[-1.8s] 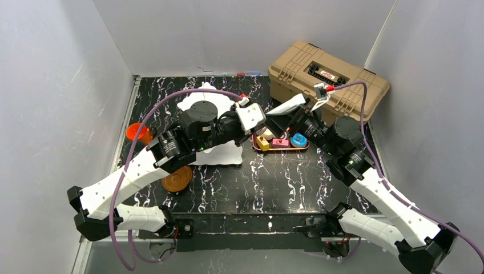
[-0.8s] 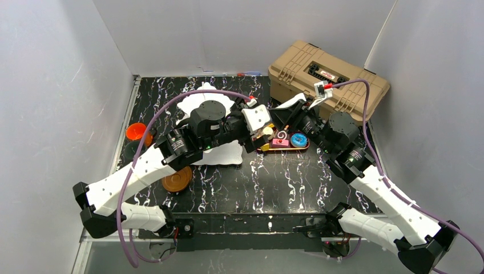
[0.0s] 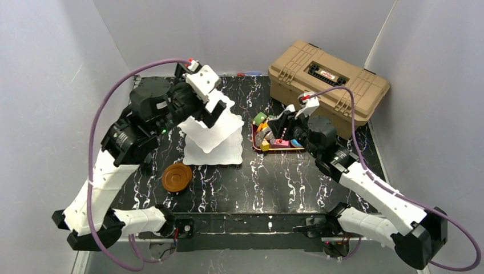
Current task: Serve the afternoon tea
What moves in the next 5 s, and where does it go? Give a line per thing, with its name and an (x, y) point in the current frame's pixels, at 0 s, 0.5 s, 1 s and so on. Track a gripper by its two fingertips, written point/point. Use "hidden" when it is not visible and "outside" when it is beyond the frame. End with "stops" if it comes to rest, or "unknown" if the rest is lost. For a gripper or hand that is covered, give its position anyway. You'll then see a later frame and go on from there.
white-handled serving tongs: (275, 125) (271, 127) (269, 128) (267, 128) (268, 126) (272, 123) (278, 118) (281, 120) (274, 129) (262, 154) (266, 157)
robot's left gripper: (204, 78)/(227, 102) (183, 84)/(208, 106) (175, 87)/(201, 106) (173, 87)/(197, 105) (174, 89)/(195, 104) (174, 88)/(195, 105) (211, 114)/(225, 139) (262, 118)/(268, 143) (259, 125)/(259, 130) (252, 145)/(251, 149) (260, 149)/(258, 152)
robot's right gripper: (269, 121)/(279, 119) (265, 124)/(276, 121) (261, 124)/(272, 121) (259, 125)/(268, 122) (260, 125)/(270, 122) (262, 120)/(271, 117) (264, 113)/(273, 109) (268, 119)/(275, 115) (273, 120)/(287, 114) (276, 134)/(292, 126) (272, 157)/(286, 152)

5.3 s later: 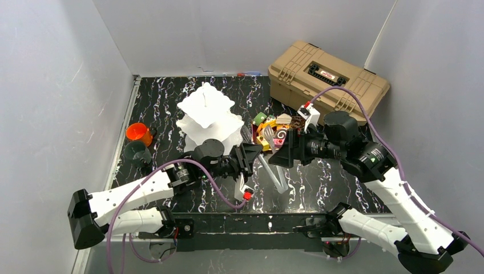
white-handled serving tongs: (268, 159) (270, 158) (272, 157) (273, 156) (273, 155) (274, 154) stops
robot's left gripper: (262, 148)/(260, 151) (264, 146)/(262, 149) (265, 144)/(263, 147) (265, 144)/(263, 147) (266, 138)/(261, 150) (244, 125)/(243, 144) (213, 115)/(220, 138) (196, 110)/(207, 132) (196, 110)/(207, 132) (197, 111)/(207, 132) (199, 114)/(208, 134)
robot's right gripper: (269, 160)/(283, 156) (263, 159)/(277, 154) (259, 163)/(274, 157) (259, 161)/(273, 154) (262, 161)/(272, 156) (266, 162)/(278, 157) (267, 162)/(279, 158) (269, 157)/(281, 153) (268, 159)/(279, 156) stops

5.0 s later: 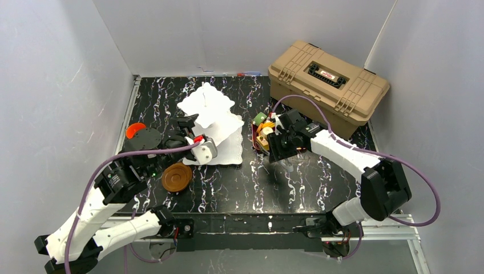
white-handled serving tongs: (277, 154) (277, 152) (273, 159) (272, 160) (271, 160) (270, 161) (269, 162) (268, 163) (268, 163) (272, 161) (275, 159)
robot's left gripper: (199, 115)/(208, 135) (227, 142)/(227, 161) (262, 148)/(257, 161) (265, 150)/(262, 158) (265, 153)/(263, 157) (263, 155)/(261, 160) (262, 155)/(260, 159) (262, 155)/(260, 160) (265, 151)/(260, 160) (260, 142)/(255, 160) (239, 146)/(235, 168)
robot's right gripper: (270, 161)/(279, 158) (269, 156)/(278, 154) (265, 162)/(272, 162) (264, 164)/(270, 165) (262, 166)/(270, 166) (262, 166)/(274, 165) (263, 164)/(275, 162) (262, 166)/(273, 166) (263, 167)/(268, 166) (267, 167)/(274, 167) (271, 164)/(280, 162)

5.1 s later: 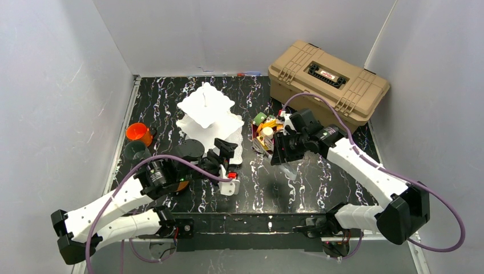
white-handled serving tongs: (275, 158) (276, 156) (276, 155) (276, 155) (277, 157) (279, 156) (286, 151) (288, 143) (284, 136) (275, 139) (263, 146)
robot's left gripper: (238, 146)/(234, 169) (228, 130)/(231, 155) (226, 129)/(231, 155) (225, 127)/(230, 153) (225, 130)/(229, 155) (229, 141)/(230, 158) (239, 144)/(238, 156) (242, 142)/(241, 155) (238, 137)/(237, 152) (249, 140)/(244, 156) (260, 140)/(254, 153)
robot's right gripper: (271, 163)/(280, 161) (273, 160)/(283, 158) (273, 160)/(282, 157) (273, 158)/(281, 155) (275, 162)/(283, 160) (273, 161)/(281, 159) (277, 154)/(285, 150) (286, 158)/(291, 150) (294, 144)/(300, 136) (265, 141)/(271, 136) (260, 155)/(266, 153)

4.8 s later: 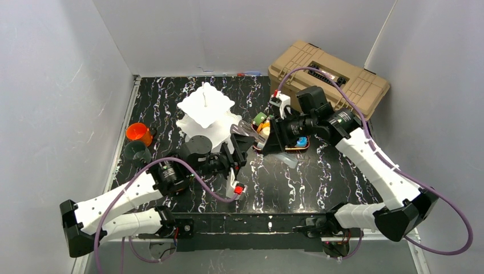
white-handled serving tongs: (265, 145) (261, 147) (264, 147) (266, 131) (271, 125) (272, 109) (271, 101) (269, 100) (274, 112) (276, 119) (272, 120)
robot's left gripper: (255, 140)/(249, 154) (258, 142)/(255, 148) (255, 143)/(255, 149) (252, 138)/(254, 143) (261, 123)/(264, 127) (260, 113)/(263, 117) (259, 111)/(263, 115) (256, 108)/(267, 121) (248, 105)/(263, 130) (208, 87)/(228, 113) (152, 81)/(179, 93)
robot's right gripper: (262, 151)/(267, 148) (259, 153)/(264, 151) (256, 141)/(269, 136) (271, 111)/(287, 104) (262, 105)/(278, 101) (261, 112)/(275, 111) (258, 107)/(269, 108) (256, 106)/(261, 107) (269, 111)/(278, 110) (275, 123)/(286, 120) (267, 121)/(278, 118)

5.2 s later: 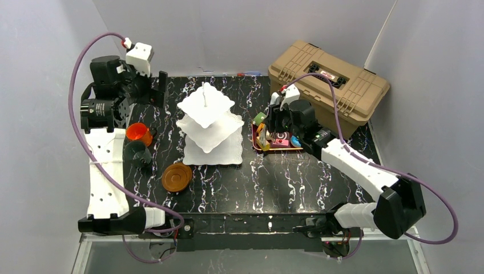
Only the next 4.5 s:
white-handled serving tongs: (269, 120) (267, 124) (266, 123) (267, 116) (256, 111) (242, 109) (240, 109) (238, 108) (239, 110) (252, 108)
yellow cake slice: (262, 143) (262, 143) (260, 143) (259, 137) (247, 129) (233, 124) (230, 121) stops
robot's left gripper: (140, 85)/(168, 92) (133, 90)/(160, 93) (139, 97)/(163, 98) (142, 96)/(164, 96) stops
robot's right gripper: (264, 120)/(275, 117) (262, 123)/(273, 120) (264, 123)/(265, 122) (264, 119)/(268, 118) (254, 109)/(258, 107) (238, 108)/(242, 105) (236, 110)/(241, 108) (234, 107)/(240, 104) (231, 110)/(242, 105) (242, 107)/(255, 101)

